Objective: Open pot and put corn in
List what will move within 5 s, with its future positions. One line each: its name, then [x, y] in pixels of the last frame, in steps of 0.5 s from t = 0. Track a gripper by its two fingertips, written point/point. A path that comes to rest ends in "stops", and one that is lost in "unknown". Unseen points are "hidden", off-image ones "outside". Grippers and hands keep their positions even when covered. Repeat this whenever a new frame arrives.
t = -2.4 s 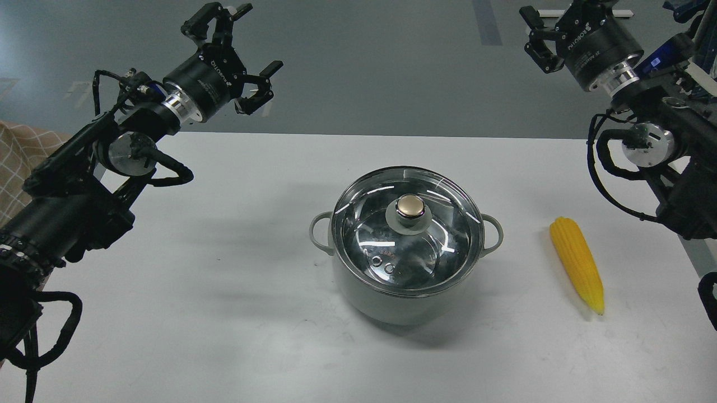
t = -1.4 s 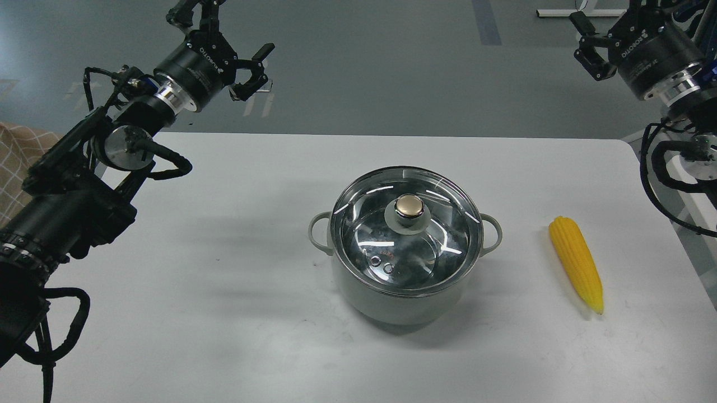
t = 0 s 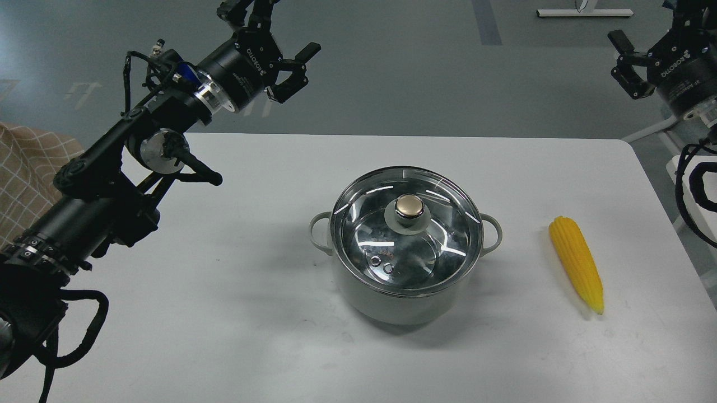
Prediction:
glass pot lid: [408, 231] [408, 231] [408, 231] [408, 231] [408, 231] [408, 231] [409, 228] [396, 205] [287, 186] [226, 203] [208, 224]
robot's left gripper: outside/[318, 42] [392, 15]/[373, 47] [445, 171]/[417, 127] [429, 201]/[409, 161] [425, 220]/[406, 181] [422, 220]/[406, 190] [420, 212]/[412, 197] [426, 196]/[419, 178] [284, 158]/[277, 141] [241, 192]/[232, 178] [209, 205]/[197, 192]
robot's right gripper: outside/[614, 34] outside/[616, 36] outside/[614, 48] [659, 5]/[613, 56] [661, 10]/[615, 61] [662, 13]/[616, 63] [666, 12]/[619, 62] [667, 12]/[619, 62] [666, 13]/[619, 63] [662, 20]/[616, 69] [661, 25]/[616, 74]

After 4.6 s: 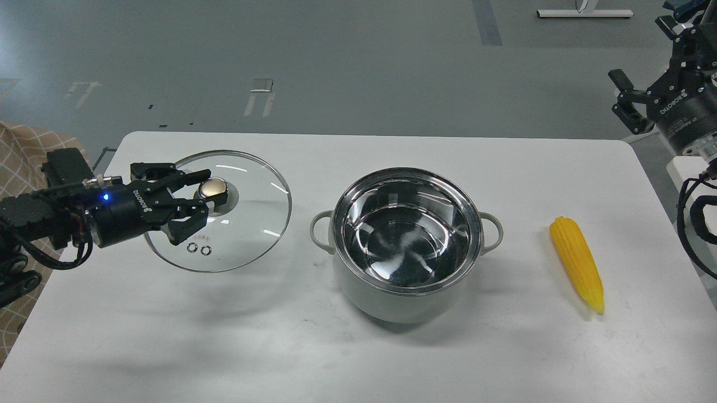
glass pot lid: [217, 210] [205, 229] [194, 237] [192, 249] [194, 256] stops
yellow corn cob: [577, 263] [577, 263] [577, 263] [577, 263] [577, 263] [577, 263] [577, 263] [577, 263] [577, 263] [577, 251] [568, 211]
robot's left gripper: [226, 193]/[216, 180] [209, 213]/[197, 199] [199, 222]/[183, 207] [196, 235]/[172, 214] [194, 136]/[163, 124] [229, 7]/[227, 42] outside outside/[273, 3] stops
robot's right gripper: [660, 24]/[615, 73] [661, 25]/[616, 74] [661, 28]/[616, 77] [663, 27]/[617, 75] [698, 11]/[650, 63] [654, 105]/[670, 130] [616, 231]/[653, 229] [593, 237]/[629, 233] [558, 249]/[593, 243] [559, 256]/[564, 255] [570, 191]/[570, 191]

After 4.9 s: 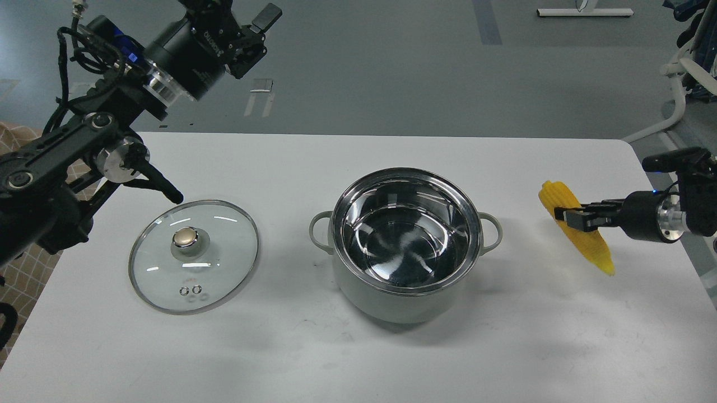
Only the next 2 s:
yellow corn cob: [577, 226] [529, 144] [449, 188] [417, 225] [413, 233]
robot's right gripper: [564, 219]/[564, 219] [514, 135]/[514, 135] [419, 192]/[423, 188] [404, 210]/[429, 188] [416, 137]/[446, 126]

